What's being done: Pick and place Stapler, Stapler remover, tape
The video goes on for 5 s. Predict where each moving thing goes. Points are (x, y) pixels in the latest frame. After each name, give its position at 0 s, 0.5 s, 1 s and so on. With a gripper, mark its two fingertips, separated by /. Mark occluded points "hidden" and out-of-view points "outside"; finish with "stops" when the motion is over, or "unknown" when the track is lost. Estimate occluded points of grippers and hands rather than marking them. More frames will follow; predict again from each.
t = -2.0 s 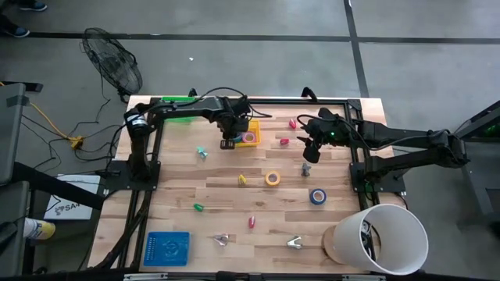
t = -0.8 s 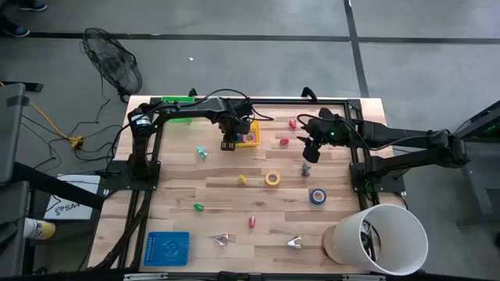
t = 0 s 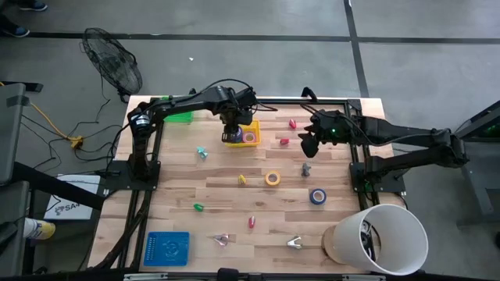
robot's left gripper: (236, 124)/(235, 129) (236, 123)/(235, 128) (236, 123)/(236, 128) (237, 123)/(237, 128) (238, 123)/(237, 128) (238, 123)/(237, 128) (234, 121)/(234, 126) (221, 110)/(221, 114) (213, 101)/(214, 106) stops
robot's right gripper: (298, 135)/(303, 130) (296, 157)/(303, 155) (303, 183)/(311, 181) (304, 195)/(312, 193) (309, 198)/(317, 197) (309, 198)/(314, 197) (306, 199)/(307, 198) (286, 173)/(287, 173) (264, 139)/(264, 139) (248, 131)/(249, 130) (246, 138)/(246, 138)

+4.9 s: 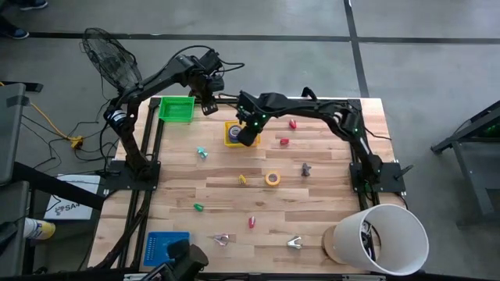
robot's right gripper: (246, 137)/(246, 137) (246, 139)/(246, 138) (246, 138)/(247, 137) (246, 141)/(248, 136) (247, 143)/(250, 137) (243, 142)/(245, 138) (247, 139)/(248, 138) (250, 140)/(251, 137) (254, 143)/(257, 138) (263, 153)/(267, 147) (268, 169)/(271, 162)

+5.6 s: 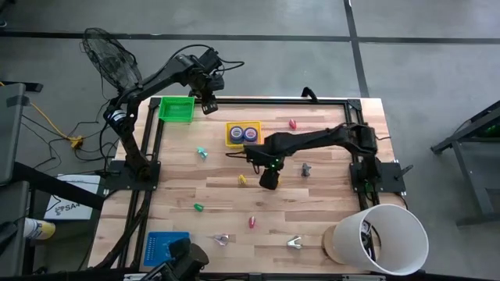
robot's left gripper: (211, 99)/(213, 103) (213, 98)/(214, 102) (213, 98)/(215, 102) (214, 97)/(215, 102) (214, 97)/(215, 102) (214, 98)/(215, 102) (214, 98)/(215, 102) (212, 98)/(214, 103) (208, 95)/(210, 99) (197, 85)/(200, 89) (197, 85)/(200, 89)
robot's right gripper: (272, 174)/(274, 167) (276, 178)/(277, 171) (272, 176)/(273, 171) (272, 174)/(272, 173) (257, 152)/(258, 150) (247, 120)/(248, 120) (245, 125)/(246, 124) (246, 125)/(247, 124) (247, 125)/(248, 124) (246, 129)/(247, 128) (246, 131)/(251, 128)

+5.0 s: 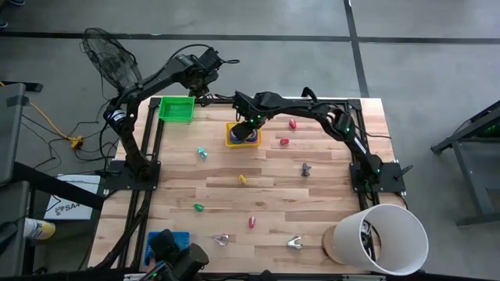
robot's left gripper: (197, 85)/(200, 89) (199, 86)/(201, 91) (199, 89)/(201, 94) (199, 90)/(202, 95) (200, 90)/(203, 95) (201, 90)/(204, 95) (209, 93)/(211, 98) (235, 97)/(237, 100) (253, 95)/(255, 98) (260, 88)/(262, 92) (261, 86)/(263, 90)
robot's right gripper: (246, 131)/(251, 128) (262, 127)/(267, 120) (285, 138)/(286, 129) (289, 146)/(288, 138) (288, 146)/(287, 139) (289, 147)/(288, 144) (276, 139)/(277, 137) (275, 101)/(276, 99) (271, 94)/(272, 92) (269, 92)/(270, 90) (266, 89)/(267, 87)

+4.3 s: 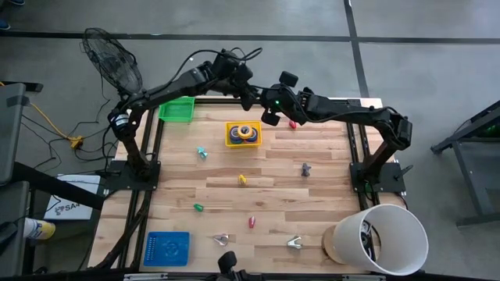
robot's left gripper: (258, 91)/(260, 94) (261, 86)/(264, 90) (261, 86)/(264, 90) (262, 88)/(263, 90) (263, 90)/(264, 91) (263, 90)/(264, 92) (263, 91)/(265, 92) (250, 89)/(252, 91) (211, 91)/(214, 93) (191, 90)/(194, 92) (186, 104)/(188, 105)
robot's right gripper: (269, 92)/(270, 90) (267, 90)/(268, 88) (265, 90)/(266, 88) (264, 90)/(265, 88) (263, 90)/(264, 88) (263, 91)/(264, 89) (261, 96)/(266, 84) (270, 99)/(276, 88) (283, 102)/(291, 92) stops

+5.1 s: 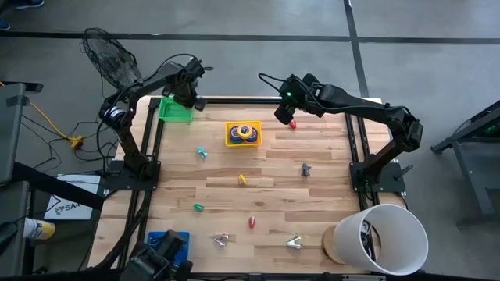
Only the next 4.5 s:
robot's left gripper: (186, 106)/(188, 107) (183, 106)/(189, 109) (186, 102)/(192, 104) (194, 98)/(200, 101) stops
robot's right gripper: (284, 101)/(292, 92) (283, 102)/(292, 93) (289, 107)/(299, 100) (291, 117)/(301, 111) (290, 129)/(300, 125) (289, 128)/(297, 124) (290, 128)/(296, 125) stops

